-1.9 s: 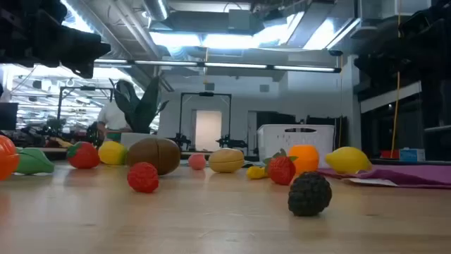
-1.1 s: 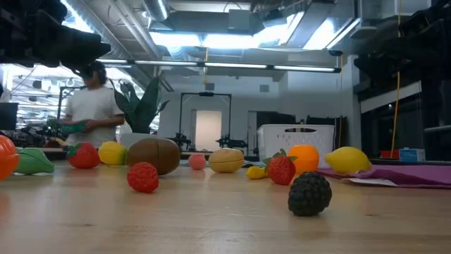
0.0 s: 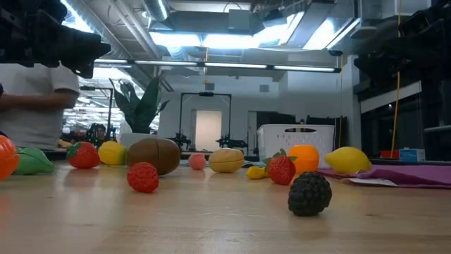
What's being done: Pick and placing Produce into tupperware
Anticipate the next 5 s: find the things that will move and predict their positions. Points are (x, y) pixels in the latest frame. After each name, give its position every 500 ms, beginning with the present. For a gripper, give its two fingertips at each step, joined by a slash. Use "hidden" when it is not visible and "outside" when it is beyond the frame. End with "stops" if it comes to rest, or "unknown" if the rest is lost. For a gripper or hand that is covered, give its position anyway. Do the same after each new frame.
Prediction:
robot's right gripper: (383, 45)/(357, 62) (384, 45)/(357, 62) (383, 45)/(357, 62) (382, 45)/(356, 62) (382, 45)/(356, 62) (382, 45)/(356, 62) (380, 45)/(356, 61) (375, 48)/(353, 63) (371, 48)/(351, 64) (371, 46)/(351, 64) (363, 43)/(347, 59)

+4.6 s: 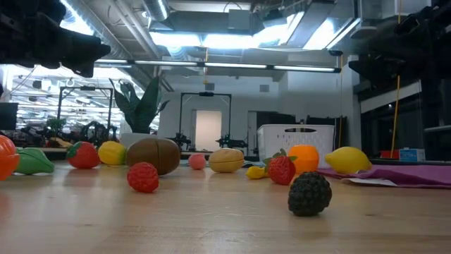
yellow toy lemon: (348, 161) (348, 161) (348, 161) (348, 161) (348, 161) (348, 161) (348, 161) (348, 161) (347, 161) (343, 160) (327, 143)
robot's left gripper: (108, 49)/(99, 43) (117, 43)/(111, 37) (139, 47)/(134, 43) (157, 64)/(154, 60) (158, 64)/(155, 60) (156, 69)/(153, 65) (154, 73)/(151, 70) (152, 78)/(148, 75) stops
robot's right gripper: (371, 46)/(351, 64) (361, 41)/(346, 57) (347, 36)/(334, 49) (338, 44)/(322, 57) (340, 68)/(324, 80) (353, 119)/(336, 126) (354, 153)/(337, 155) (354, 171)/(337, 170) (350, 171)/(335, 170) (352, 172)/(339, 171) (328, 151)/(320, 153)

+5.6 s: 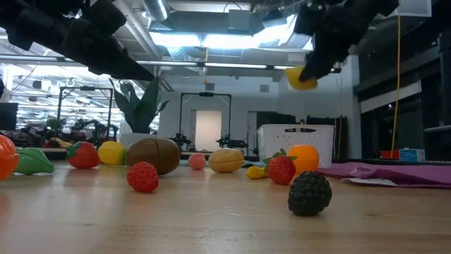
yellow toy lemon: (301, 78) (307, 69) (307, 77) (301, 89) (295, 99) (293, 108) (290, 121) hidden hidden hidden hidden
robot's left gripper: (153, 78)/(150, 75) (155, 74)/(152, 72) (157, 78)/(155, 76) (157, 87)/(158, 86) (156, 89)/(157, 88) stops
robot's right gripper: (301, 79)/(298, 86) (302, 71)/(299, 77) (299, 73)/(299, 79) (295, 96)/(302, 100) (286, 106)/(293, 106) (292, 115)/(295, 115) (286, 126)/(290, 125) (288, 147)/(291, 145) stops

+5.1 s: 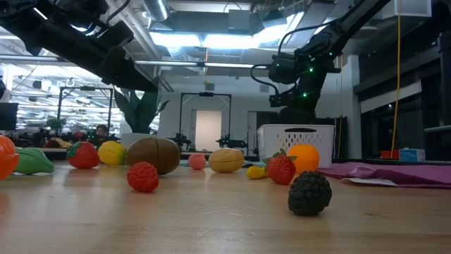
robot's left gripper: (155, 91)/(156, 91) (155, 91)/(156, 91) (155, 91)/(156, 91) (155, 80)/(156, 78) (145, 65)/(143, 62) (131, 58)/(126, 54) (132, 58)/(127, 53) (131, 74)/(124, 69) (132, 90)/(127, 84) (131, 109)/(130, 108) (124, 133)/(119, 135)
robot's right gripper: (288, 148)/(292, 145) (282, 145)/(290, 144) (285, 145)/(291, 144) (273, 111)/(277, 112) (273, 83)/(277, 84) (274, 71)/(276, 76) (273, 71)/(275, 76) (273, 70)/(275, 75) (273, 71)/(275, 76) (273, 75)/(276, 78) (274, 78)/(276, 81)

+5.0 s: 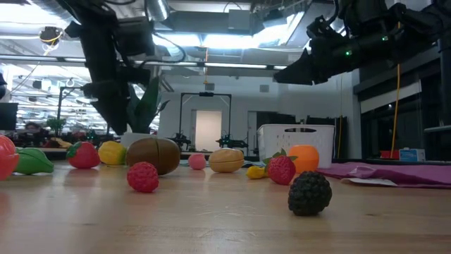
yellow toy pineapple: (115, 153) (115, 153) (115, 153) (115, 153) (115, 153) (115, 153) (119, 150) (135, 125) (169, 80) (177, 66) (170, 54)
robot's left gripper: (124, 133)/(119, 135) (123, 133)/(116, 136) (123, 133)/(118, 135) (115, 152)/(107, 158) (113, 158)/(105, 165) (113, 159)/(107, 164) (113, 159)/(110, 163) (127, 138)/(125, 140) (172, 91)/(172, 87) (184, 76)/(183, 72) (180, 64)/(175, 58)
robot's right gripper: (274, 78)/(276, 81) (274, 78)/(276, 81) (274, 78)/(276, 81) (274, 78)/(276, 81) (274, 78)/(276, 81) (274, 78)/(276, 81) (274, 78)/(276, 81) (274, 80)/(277, 82) (277, 86)/(279, 89) (276, 82)/(277, 85) (278, 75)/(274, 80)

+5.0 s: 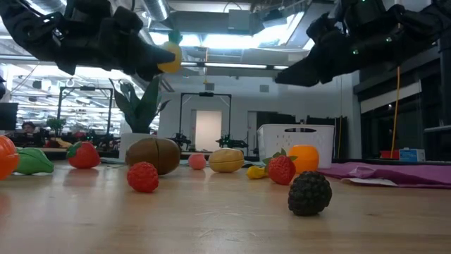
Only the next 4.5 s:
yellow toy pineapple: (170, 54) (181, 56) (191, 57) (197, 60) (202, 64) (205, 66) (205, 65) (206, 67) (221, 67) (242, 79)
robot's left gripper: (180, 64)/(175, 58) (187, 61)/(182, 54) (205, 70)/(202, 64) (215, 73)/(212, 68) (215, 75)/(212, 70) (215, 76)/(212, 71) (215, 76)/(212, 70) (204, 72)/(200, 65) (190, 74)/(184, 68) (188, 72)/(183, 66)
robot's right gripper: (278, 75)/(274, 80) (263, 62)/(261, 68) (227, 61)/(228, 67) (212, 43)/(212, 51) (201, 46)/(201, 53) (201, 49)/(201, 52) (201, 48)/(201, 51) (208, 50)/(207, 53) (220, 55)/(219, 58) (235, 66)/(236, 69)

